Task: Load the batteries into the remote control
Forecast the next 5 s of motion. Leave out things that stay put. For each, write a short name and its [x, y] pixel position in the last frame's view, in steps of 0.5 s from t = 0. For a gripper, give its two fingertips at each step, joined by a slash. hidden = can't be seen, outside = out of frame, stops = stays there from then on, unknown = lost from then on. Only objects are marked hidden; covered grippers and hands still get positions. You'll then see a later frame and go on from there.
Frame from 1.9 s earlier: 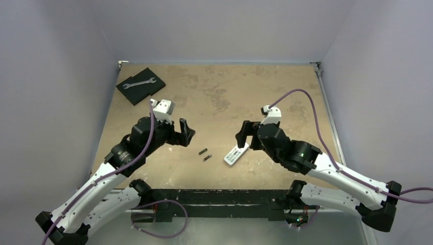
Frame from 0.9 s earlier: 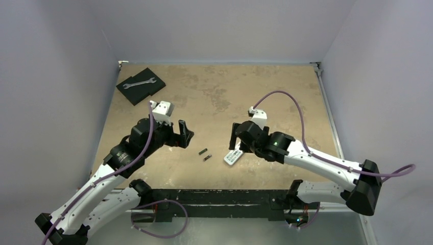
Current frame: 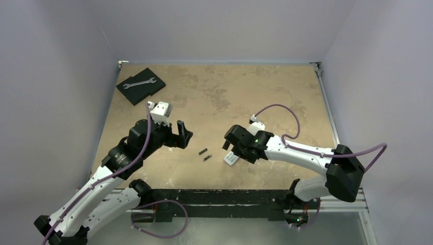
white remote control: [236, 154] [236, 154] [236, 154] [236, 154] [235, 153] [235, 153] [234, 151] [226, 151] [216, 154] [210, 159] [208, 162]
robot's left gripper: [174, 128]/[192, 133] [173, 128]/[192, 133] [173, 128]/[192, 133] [173, 128]/[192, 133] [174, 128]/[192, 133] [174, 128]/[193, 133] [174, 128]/[193, 133] [182, 132]/[199, 138] [195, 141]/[208, 146] [196, 149]/[208, 152] [199, 154]/[206, 156]
robot's right gripper: [227, 146]/[244, 156] [227, 149]/[244, 159] [225, 150]/[241, 159] [226, 151]/[240, 159] [227, 152]/[238, 158] [229, 153]/[238, 157] [229, 153]/[239, 156] [221, 156]/[231, 155] [212, 164]/[221, 157] [208, 169]/[214, 158] [209, 171]/[213, 159]

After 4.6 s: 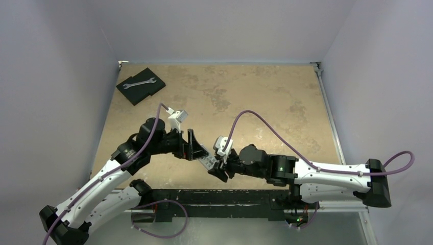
white remote control: [209, 161] [207, 162] [206, 163] [205, 164] [204, 163] [200, 161] [195, 158] [191, 157] stops
robot's left gripper: [197, 150]/[208, 153] [199, 156]/[205, 157] [201, 160]/[203, 160] [202, 160]/[203, 160] [202, 160]/[203, 160] [197, 157]/[198, 156] [190, 157]/[191, 155] [186, 157]/[187, 155] [187, 157]/[188, 155] stops
robot's right gripper: [208, 170]/[213, 159] [209, 172]/[213, 159] [207, 175]/[211, 162] [208, 174]/[212, 162] [210, 176]/[214, 159] [206, 170]/[212, 153] [202, 167]/[208, 150] [196, 168]/[202, 152] [193, 167]/[199, 152] [194, 160]/[200, 148] [196, 158]/[200, 152]

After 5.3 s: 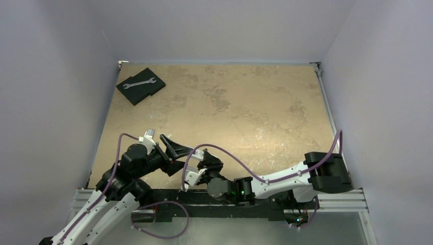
white remote control: [196, 154] [205, 152] [213, 145] [216, 150] [215, 159] [209, 165] [206, 167] [205, 165] [203, 163] [202, 159] [201, 155]
white battery cover: hidden hidden hidden hidden hidden [215, 173] [215, 171] [213, 169] [212, 167] [210, 161] [210, 157]
robot's left gripper: [188, 162]/[193, 150] [185, 160]/[192, 150] [184, 159]/[195, 154] [185, 157]/[197, 155] [193, 158]/[203, 161] [198, 161]/[203, 168] [199, 164]/[201, 170] [199, 166]/[199, 168] [197, 162]/[198, 163] [196, 159]/[197, 159] [195, 154]/[196, 155]
robot's right gripper: [201, 157]/[204, 152] [206, 156]/[209, 151] [213, 147]/[216, 142] [214, 154]/[218, 149] [214, 165]/[216, 160] [209, 175]/[209, 171] [206, 174]/[206, 170] [207, 174]/[206, 170] [210, 166]/[213, 158] [220, 158]/[225, 152] [218, 158]/[222, 153]

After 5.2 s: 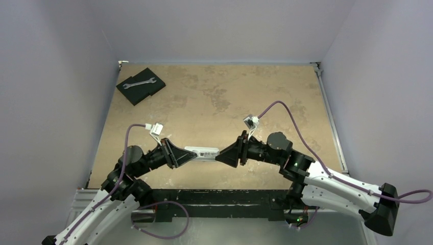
robot's right gripper: [216, 157]/[220, 152] [212, 155]/[216, 151] [212, 155]/[216, 152] [212, 155]/[216, 151] [210, 156]/[215, 153] [209, 156]/[214, 153] [209, 155]/[214, 152] [208, 160]/[211, 156] [210, 160]/[213, 156] [212, 160]/[217, 157] [212, 160]/[217, 157]

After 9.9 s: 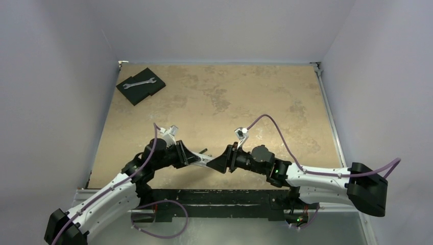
white remote control: [204, 160] [205, 161] [206, 160] [208, 156] [210, 153] [206, 161] [206, 164] [205, 165] stops
white battery cover: [212, 162] [212, 162] hidden [248, 173] stops
robot's left gripper: [198, 159]/[200, 159] [199, 159]/[201, 159] [200, 158]/[202, 157] [202, 155]/[204, 155] [205, 152]/[207, 151] [203, 161]/[204, 161] [202, 165]/[203, 164] [204, 164]/[205, 163] [202, 165]/[204, 164] [197, 170]/[202, 167] [192, 169]/[200, 166]
robot's right gripper: [207, 164]/[212, 161] [209, 162]/[215, 160] [210, 162]/[217, 160] [212, 162]/[220, 159] [217, 158]/[226, 155] [220, 160]/[230, 156] stops

